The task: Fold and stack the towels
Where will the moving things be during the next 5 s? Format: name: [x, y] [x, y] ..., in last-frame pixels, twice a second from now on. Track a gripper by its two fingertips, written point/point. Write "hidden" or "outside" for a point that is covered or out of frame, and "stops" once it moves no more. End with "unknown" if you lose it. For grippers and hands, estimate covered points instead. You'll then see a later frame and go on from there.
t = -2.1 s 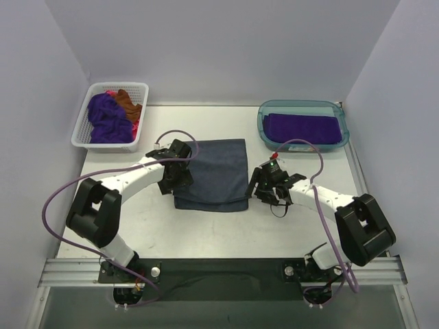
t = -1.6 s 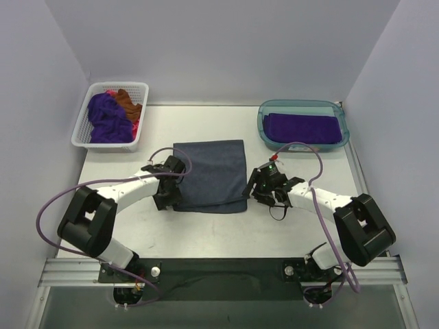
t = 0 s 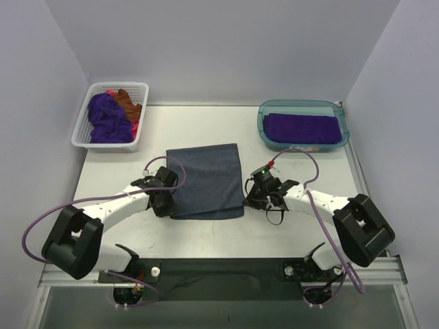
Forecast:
dark blue-gray towel: [205, 182] [205, 182] [208, 187] [208, 187] [208, 190] [209, 191] [209, 194] [207, 197] [206, 200] stops
robot's left gripper: [171, 214]/[172, 213] [171, 214]/[172, 213] [170, 214]/[171, 214] [170, 214]/[171, 213] [168, 214]/[169, 213] [168, 215]/[169, 214] [167, 211]/[168, 210] [165, 216]/[166, 215] [161, 217]/[162, 215] [149, 218]/[162, 210] [165, 202]/[179, 196]
robot's right gripper: [243, 203]/[243, 203] [240, 199]/[240, 199] [245, 216]/[245, 216] [240, 200]/[240, 200] [245, 221]/[245, 221] [243, 219]/[244, 219] [237, 216]/[237, 216] [236, 233]/[236, 233] [234, 242]/[237, 243] [220, 236]/[230, 237] [243, 197]/[251, 198]

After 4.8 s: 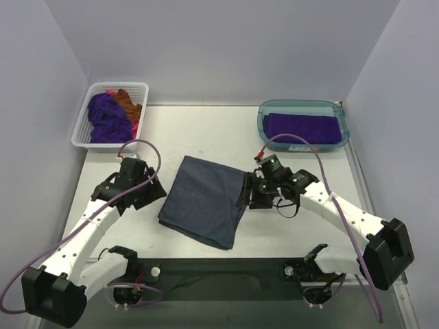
robot's left gripper: [151, 202]/[166, 193] [183, 215]/[192, 213] [213, 222]/[222, 225] [218, 234]/[224, 238] [214, 246]/[217, 247] [210, 245]/[215, 248] [225, 228]/[237, 238] [234, 234]/[241, 243] [234, 239]/[234, 240] [231, 234]/[232, 235] [231, 224]/[232, 225]
robot's right gripper: [235, 205]/[245, 206] [252, 182]/[257, 183] [249, 173]/[253, 176] [247, 173]/[252, 177] [252, 173]/[252, 174] [255, 173]/[255, 173] [253, 172]/[255, 174] [253, 172]/[255, 174] [253, 172]/[255, 174] [251, 167]/[259, 175] [253, 171]/[260, 180]

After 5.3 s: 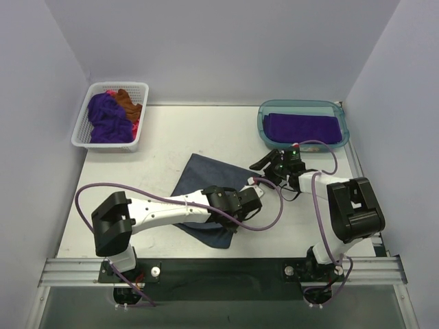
robot's left gripper: [231, 224]/[232, 224] [231, 222]/[232, 222] [228, 231]/[228, 232] [225, 238]/[226, 239] [228, 241]/[229, 242] [226, 242]/[239, 253] [216, 217]/[238, 228] [163, 219]/[177, 216] [169, 215]/[174, 214] [173, 210]/[173, 210] [171, 214]/[171, 214]
robot's right gripper: [251, 169]/[257, 178] [250, 172]/[257, 181] [249, 170]/[256, 179] [250, 169]/[257, 178] [250, 169]/[257, 178] [250, 168]/[257, 177] [255, 172]/[264, 180] [261, 173]/[272, 177] [231, 172]/[243, 173] [233, 179]/[244, 180] [234, 177]/[245, 178]

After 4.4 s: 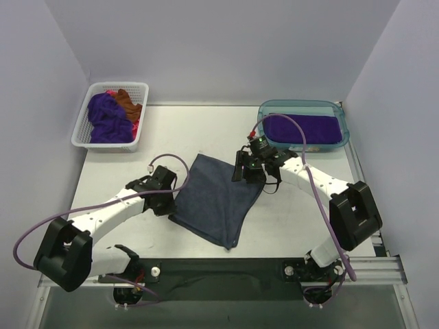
robot's left gripper: [173, 212]/[173, 212] [172, 208]/[172, 208] [157, 227]/[175, 219] [165, 174]/[185, 171] [179, 159]/[197, 159] [180, 160]/[198, 160] [182, 160]/[199, 160] [189, 158]/[199, 158] [191, 160]/[196, 160] stops
robot's right gripper: [232, 179]/[244, 180] [233, 176]/[245, 177] [250, 176]/[261, 178] [254, 177]/[262, 178] [253, 173]/[260, 173] [256, 178]/[259, 178] [258, 178]/[258, 178] [258, 178]/[258, 178] [258, 178]/[258, 178] [253, 175]/[260, 175] [253, 174]/[259, 174]

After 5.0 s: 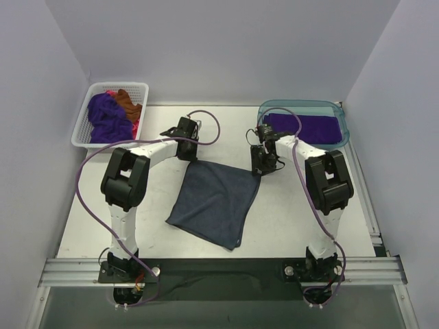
dark blue-gray towel: [213, 204] [213, 203] [214, 191] [211, 177] [208, 163] [211, 171] [216, 174] [217, 172] [217, 171] [216, 173] [215, 179]
robot's left gripper: [193, 160]/[194, 161] [192, 160]/[193, 160] [179, 135]/[179, 135] [158, 112]/[159, 112] [159, 130]/[160, 130] [150, 142]/[151, 142] [170, 152]/[171, 151] [159, 131]/[181, 126] [191, 176]/[208, 175] [191, 196]/[205, 197] [178, 198]/[199, 199]
robot's right gripper: [253, 174]/[259, 174] [255, 174]/[255, 174] [249, 132]/[249, 132] [255, 103]/[256, 103] [249, 115]/[249, 115] [252, 129]/[252, 129] [239, 129]/[241, 129] [249, 131]/[261, 129] [261, 176]/[263, 177] [258, 188]/[260, 189] [262, 199]/[267, 203]

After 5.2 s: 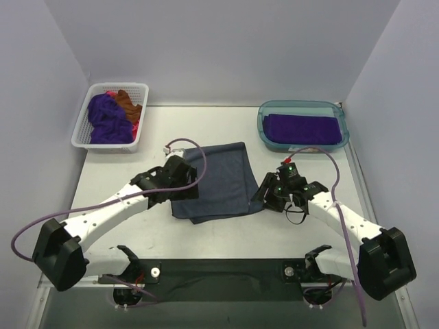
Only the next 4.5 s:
robot's left gripper: [174, 194]/[196, 191] [160, 213]/[175, 207] [174, 215]/[175, 214] [183, 197]/[183, 197] [188, 188]/[188, 188] [189, 185]/[189, 185] [189, 185]/[189, 185] [188, 186]/[188, 186] [188, 189]/[188, 189] [187, 191]/[187, 191]
robot's right gripper: [252, 199]/[260, 204] [245, 201]/[253, 207] [245, 203]/[252, 209] [242, 206]/[249, 213] [241, 204]/[247, 211] [240, 203]/[246, 210] [239, 199]/[245, 206] [241, 204]/[246, 209] [245, 203]/[245, 204] [245, 203]/[245, 204]

